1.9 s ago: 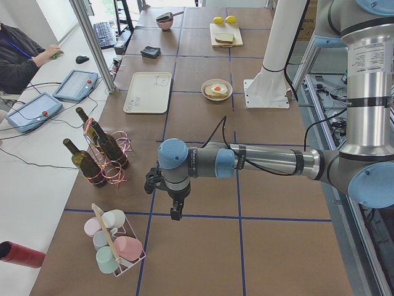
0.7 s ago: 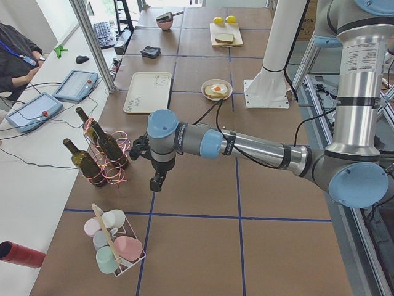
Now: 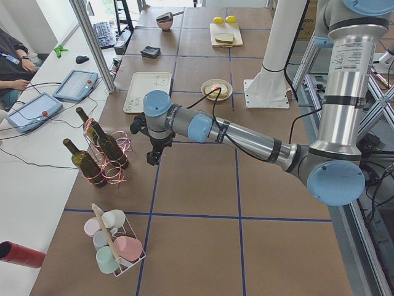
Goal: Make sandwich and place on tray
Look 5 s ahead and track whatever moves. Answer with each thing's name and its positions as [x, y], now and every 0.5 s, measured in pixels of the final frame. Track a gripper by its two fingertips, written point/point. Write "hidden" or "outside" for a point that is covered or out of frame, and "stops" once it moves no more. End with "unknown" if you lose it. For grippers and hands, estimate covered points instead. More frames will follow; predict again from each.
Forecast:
robot's left gripper: [159, 160]/[171, 144] [163, 149]/[173, 133] [169, 134]/[177, 119] [175, 128]/[181, 112] stops
robot's right gripper: [197, 10]/[197, 7] [205, 23]/[206, 19] [215, 29]/[216, 25] [221, 32]/[222, 28] [224, 36]/[224, 32] [226, 38]/[226, 34] [226, 37]/[226, 36] [225, 38]/[225, 37] [224, 39]/[224, 38] [223, 38]/[223, 38] [219, 34]/[219, 34]

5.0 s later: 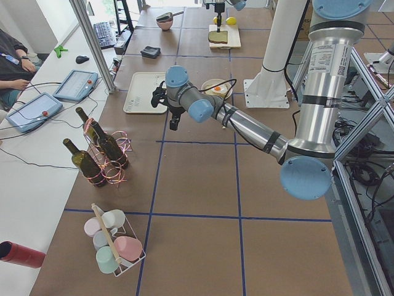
plain bread slice: [218, 37] [215, 52] [212, 67] [211, 77] [214, 81] [216, 86] stops
robot's left gripper: [175, 129]/[181, 113] [176, 129]/[181, 113] [175, 129]/[181, 113] [176, 129]/[181, 113] [176, 130]/[181, 114] [175, 129]/[181, 113] [180, 117]/[184, 101] [194, 104]/[195, 91] [209, 102]/[208, 92] [216, 103]/[215, 95] [221, 104]/[221, 98]
robot's right gripper: [219, 34]/[219, 34] [206, 33]/[206, 33] [203, 55]/[203, 55] [215, 77]/[215, 77] [217, 81]/[217, 81] [217, 81]/[217, 80] [210, 74]/[211, 71] [198, 61]/[199, 56] [191, 47]/[191, 41] [189, 35]/[188, 29] [189, 31]/[188, 26]

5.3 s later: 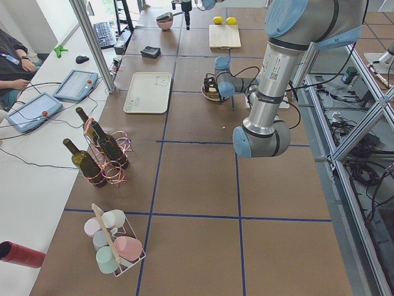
plain bread slice: [215, 88] [216, 83] [212, 78] [200, 68] [178, 73] [156, 79] [148, 82] [146, 84] stops
round white plate: [217, 89] [216, 85] [212, 79] [201, 70] [180, 75] [159, 80] [151, 84] [149, 87] stops
bread slice with fried egg: [216, 91] [216, 86] [212, 80] [201, 71] [180, 77] [158, 83] [150, 86] [148, 89] stops
robot's left gripper: [222, 103]/[222, 100] [221, 98]/[221, 97] [217, 88]/[217, 87] [205, 80]/[205, 80] [187, 83]/[187, 82] [171, 88]/[170, 87] [162, 92]/[161, 92] [162, 93]/[160, 91] [174, 97]/[165, 86] [181, 102]/[177, 89] [175, 105]/[176, 93]
robot's right gripper: [189, 31]/[188, 26] [189, 30]/[189, 25] [190, 27]/[189, 22] [190, 20]/[189, 15] [193, 13]/[192, 8] [195, 10]/[195, 5] [196, 9]/[196, 5] [196, 9]/[196, 4] [196, 9]/[196, 4] [196, 7]/[196, 3] [197, 5]/[197, 1]

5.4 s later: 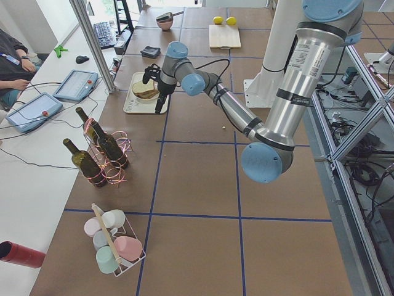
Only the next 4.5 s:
robot's left gripper: [159, 112]/[164, 100] [148, 142]/[158, 128] [157, 178]/[165, 161] [169, 193]/[174, 174] [170, 203]/[175, 183] [169, 213]/[176, 192] stops

